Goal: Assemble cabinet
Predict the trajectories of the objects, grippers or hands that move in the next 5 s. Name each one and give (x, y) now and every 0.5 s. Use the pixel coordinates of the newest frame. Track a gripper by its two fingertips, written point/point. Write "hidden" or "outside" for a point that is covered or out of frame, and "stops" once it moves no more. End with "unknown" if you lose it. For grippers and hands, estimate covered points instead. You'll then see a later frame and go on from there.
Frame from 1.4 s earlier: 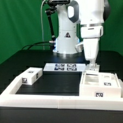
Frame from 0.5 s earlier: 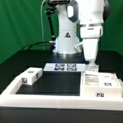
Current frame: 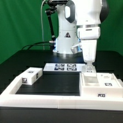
white cabinet door: (89, 70) (89, 70) (88, 71) (88, 72) (89, 75) (91, 78) (92, 80) stops
gripper: (89, 69)/(89, 69) (89, 70)/(89, 69) (88, 71)/(88, 70) (88, 71)/(88, 70) (89, 74)/(89, 73) (91, 78)/(90, 77) (92, 79)/(91, 78) (92, 79)/(90, 75) (90, 65)/(88, 63) (88, 65)/(89, 62) (84, 66)/(95, 63)

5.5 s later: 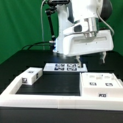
white cabinet door: (92, 80) (92, 80) (92, 80) (92, 80) (92, 80) (92, 80) (92, 80) (89, 79) (88, 77) (87, 74) (87, 73)
white cabinet body: (101, 86) (101, 86) (101, 86) (101, 86) (101, 86) (101, 86) (101, 86) (98, 86) (96, 82) (95, 79) (95, 77)
gripper: (82, 68)/(99, 65) (80, 69)/(102, 66) (80, 72)/(101, 70) (82, 79)/(103, 76) (85, 80)/(106, 77) (87, 82)/(108, 80) (86, 84)/(104, 82) (90, 84)/(95, 84) (89, 81)/(90, 81) (89, 68)/(89, 68) (91, 64)/(91, 64)

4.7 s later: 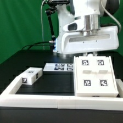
white cabinet door: (86, 73) (87, 73) (87, 73) (88, 73) (89, 80) (89, 83) stops
white cabinet body: (94, 78) (95, 77) (95, 76) (96, 76) (98, 79) stops
gripper: (90, 65)/(90, 65) (91, 64)/(91, 64) (93, 58)/(93, 58) (94, 57)/(94, 57) (95, 52)/(95, 52) (94, 52)/(97, 52) (80, 57)/(96, 55) (59, 58)/(80, 57) (58, 58)/(79, 58) (35, 58)/(54, 59) (35, 59)/(54, 60)

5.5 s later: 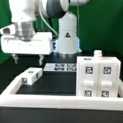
white cabinet top block: (31, 75) (31, 75) (31, 75) (33, 75) (49, 65) (63, 55) (71, 48) (79, 41) (87, 41) (96, 44) (99, 46)
gripper: (19, 63)/(38, 64) (19, 68)/(37, 70) (20, 75)/(39, 78) (25, 76)/(37, 78) (39, 70)/(52, 71) (61, 51)/(76, 51) (68, 42)/(84, 42) (70, 41)/(87, 41) (75, 42)/(93, 42) (85, 45)/(104, 45) (88, 48)/(107, 48)

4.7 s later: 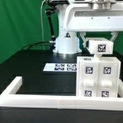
white cabinet door: (89, 82) (88, 82) (87, 82) (87, 82) (87, 82) (88, 82) (91, 82) (92, 82) stops
white cabinet body: (98, 79) (97, 79) (96, 80) (96, 79) (96, 79) (97, 79) (100, 79) (101, 80) stops
white cabinet top block: (99, 46) (99, 46) (98, 48) (98, 51) (98, 51) (98, 51) (100, 51) (102, 51) (103, 51) stops
gripper: (88, 47)/(107, 47) (88, 48)/(106, 48) (86, 49)/(105, 49) (87, 52)/(105, 52) (86, 52)/(105, 52) (87, 52)/(106, 52) (92, 52)/(108, 53) (95, 52)/(107, 54) (99, 52)/(106, 54) (100, 52)/(104, 54) (103, 42)/(110, 43)

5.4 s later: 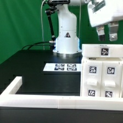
gripper: (102, 41)/(112, 41) (95, 42)/(119, 41) (92, 43)/(121, 41) (92, 43)/(117, 41) (95, 45)/(112, 42) (101, 46)/(105, 43) (99, 51)/(98, 47) (98, 53)/(98, 50) (92, 53)/(100, 50) (91, 52)/(108, 52) (91, 52)/(110, 52)

